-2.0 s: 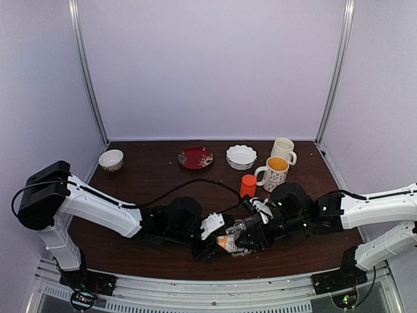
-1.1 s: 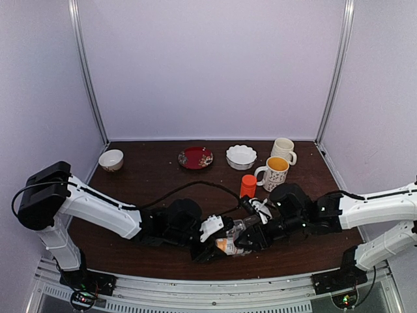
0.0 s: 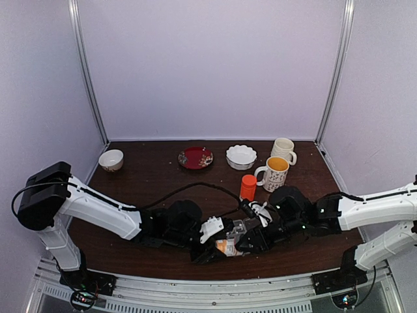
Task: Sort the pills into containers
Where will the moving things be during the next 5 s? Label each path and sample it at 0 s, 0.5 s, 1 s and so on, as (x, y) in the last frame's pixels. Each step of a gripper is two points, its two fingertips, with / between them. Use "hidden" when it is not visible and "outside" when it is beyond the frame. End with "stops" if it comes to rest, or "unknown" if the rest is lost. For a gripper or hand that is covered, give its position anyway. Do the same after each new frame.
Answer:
pill bottle with orange and white label: (232, 246) (233, 247) (232, 247) (232, 247) (230, 243) (225, 227) (219, 216) (217, 218) stops
grey bottle cap: hidden hidden hidden hidden (253, 225) (255, 214) (249, 206) (244, 208) (241, 211) (239, 215) (240, 216)
robot's left gripper: (220, 243)/(225, 257) (221, 244)/(225, 257) (220, 244)/(224, 257) (220, 244)/(224, 258) (218, 243)/(222, 257) (217, 225)/(220, 240) (212, 213)/(211, 230) (212, 215)/(210, 232) (212, 215)/(210, 232) (214, 218)/(212, 234) (215, 219)/(212, 233)
robot's right gripper: (237, 247)/(245, 242) (239, 244)/(247, 238) (238, 245)/(246, 240) (240, 241)/(248, 235) (251, 230)/(258, 223) (254, 224)/(256, 213) (249, 210)/(248, 194) (249, 220)/(246, 203) (242, 223)/(239, 204) stops

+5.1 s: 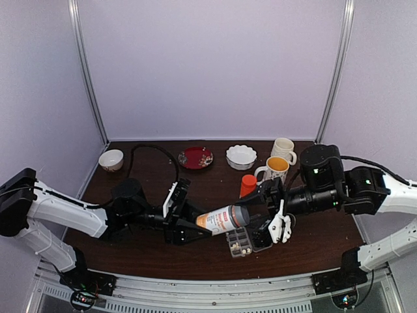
pill bottle with orange and white label: (219, 220) (213, 216) (209, 217) (208, 215) (209, 208) (211, 209) (213, 210) stops
grey bottle cap: (240, 216) (232, 211) (227, 213) (227, 214) (228, 204) (230, 204) (233, 206) stops
robot's left gripper: (215, 218)/(211, 233) (208, 212)/(206, 229) (204, 211)/(204, 230) (202, 209)/(203, 228) (202, 202)/(204, 221) (207, 205)/(207, 224) (211, 207)/(210, 226) stops
robot's right gripper: (243, 224)/(235, 205) (233, 221)/(230, 200) (223, 220)/(233, 214) (220, 210)/(230, 222) (233, 195)/(248, 198) (254, 221)/(246, 178) (249, 220)/(236, 183) (240, 219)/(229, 192) (240, 217)/(228, 190) (241, 220)/(230, 196) (239, 219)/(229, 198)

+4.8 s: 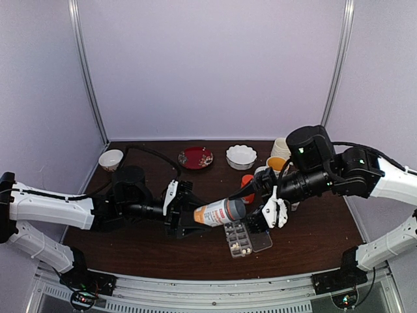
pill bottle with orange and white label: (216, 213) (215, 211) (213, 210) (211, 208) (209, 206) (208, 203) (207, 203) (207, 205) (207, 205) (205, 206) (204, 208)
grey bottle cap: (235, 209) (233, 205) (231, 205) (229, 203) (226, 199) (223, 196) (222, 196) (222, 198) (222, 199) stops
robot's left gripper: (212, 209)/(210, 228) (211, 207)/(210, 225) (208, 206)/(208, 225) (206, 211)/(206, 229) (202, 201)/(205, 219) (202, 201)/(205, 219) (202, 202)/(204, 220) (202, 203)/(204, 222) (202, 203)/(204, 221) (201, 202)/(203, 221) (200, 206)/(201, 224)
robot's right gripper: (240, 219)/(230, 199) (235, 218)/(230, 195) (226, 211)/(234, 199) (221, 206)/(233, 212) (221, 187)/(243, 203) (239, 190)/(249, 164) (234, 217)/(226, 180) (227, 211)/(218, 176) (225, 210)/(218, 181) (223, 208)/(218, 187) (220, 210)/(217, 190)

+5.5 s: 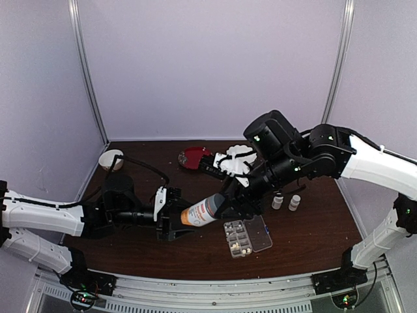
pill bottle with orange and white label: (202, 211) (201, 211) (211, 200) (225, 197) (230, 195) (227, 195) stops
grey bottle cap: (218, 205) (217, 205) (225, 193) hidden hidden hidden hidden (225, 186) stops
robot's left gripper: (199, 209)/(200, 227) (198, 209)/(200, 227) (188, 189)/(197, 221) (177, 186)/(191, 213) (163, 185)/(184, 203) (166, 193)/(186, 209) (173, 199)/(191, 209) (188, 222)/(197, 225) (209, 233)/(209, 233) (217, 237)/(217, 237) (222, 240)/(222, 240)
robot's right gripper: (216, 213)/(220, 196) (215, 212)/(220, 197) (220, 200)/(227, 187) (231, 194)/(239, 182) (232, 194)/(240, 183) (226, 195)/(237, 177) (224, 182)/(235, 168) (259, 202)/(267, 195) (277, 224)/(277, 224) (273, 240)/(273, 240) (267, 240)/(267, 240)

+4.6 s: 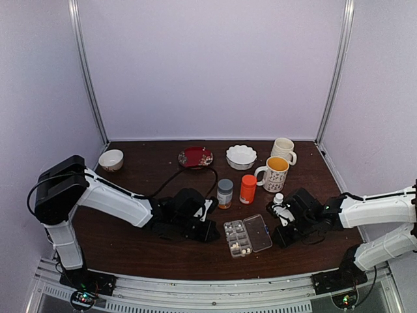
clear pill organizer with hinged lid: (248, 236) (245, 236) (241, 236) (237, 237) stops
robot's left gripper: (219, 237)/(219, 237) (222, 240)/(222, 240) (223, 242)/(223, 242) (224, 242)/(224, 242) (223, 242)/(223, 242) (222, 236)/(222, 236) (233, 232)/(233, 232) (230, 234)/(230, 234) (224, 236)/(224, 236) stops
robot's right gripper: (271, 240)/(271, 240) (265, 240)/(265, 240) (257, 239)/(257, 239) (243, 241)/(243, 241) (236, 239)/(236, 239) (234, 240)/(234, 240) (234, 238)/(234, 238) (235, 238)/(235, 238) (237, 237)/(237, 237) (241, 236)/(248, 234) (240, 238)/(247, 235)

